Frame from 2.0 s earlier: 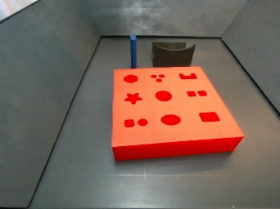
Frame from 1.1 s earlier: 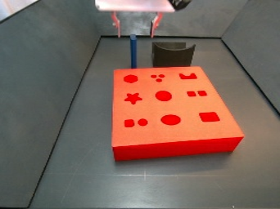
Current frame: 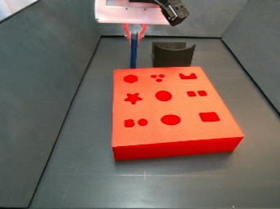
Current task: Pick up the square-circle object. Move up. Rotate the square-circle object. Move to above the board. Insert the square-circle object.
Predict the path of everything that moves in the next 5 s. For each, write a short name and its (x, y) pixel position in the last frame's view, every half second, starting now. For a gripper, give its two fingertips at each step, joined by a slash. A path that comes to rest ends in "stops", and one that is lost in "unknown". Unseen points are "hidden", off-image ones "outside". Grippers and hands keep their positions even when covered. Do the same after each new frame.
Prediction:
blue two-pronged square-circle peg: (134, 52) (135, 51) (135, 42) (129, 25) (123, 7) (121, 2) (120, 5) (121, 24) (122, 44) (123, 48) (123, 49)
gripper: (141, 47)/(129, 47) (142, 46)/(130, 46) (143, 37)/(130, 38) (137, 18)/(124, 18) outside outside outside (129, 20)/(116, 19) (130, 36)/(118, 36) (131, 43)/(119, 43) (138, 37)/(111, 37)

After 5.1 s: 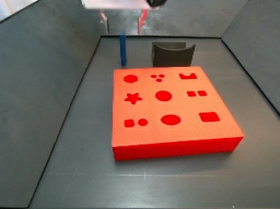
blue two-pronged square-circle peg: (123, 49) (123, 49) (123, 49) (123, 49) (123, 49) (123, 49) (123, 49) (123, 49) (120, 39) (114, 19) (111, 7)
gripper: (138, 34)/(111, 34) (137, 24)/(109, 22) (136, 26)/(111, 21) (133, 27)/(115, 20) (129, 28)/(119, 19) (124, 29)/(123, 19) (122, 38)/(124, 27) (123, 53)/(124, 41) (120, 41)/(121, 36) (114, 20)/(115, 15) outside

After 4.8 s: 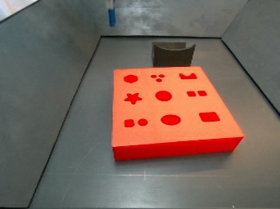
blue two-pronged square-circle peg: (111, 7) hidden hidden hidden hidden hidden hidden (133, 17) (142, 51) (146, 84) (145, 97)
gripper: (111, 6)/(112, 2) outside outside outside outside outside outside (150, 4)/(120, 3) (158, 56)/(131, 58) (162, 88)/(138, 91) (157, 101)/(135, 105)

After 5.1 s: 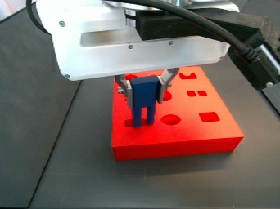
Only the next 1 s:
blue two-pronged square-circle peg: (144, 99) (135, 99) (139, 100)
gripper: (156, 101)/(134, 105) (146, 102)/(123, 104) (153, 103)/(130, 105)

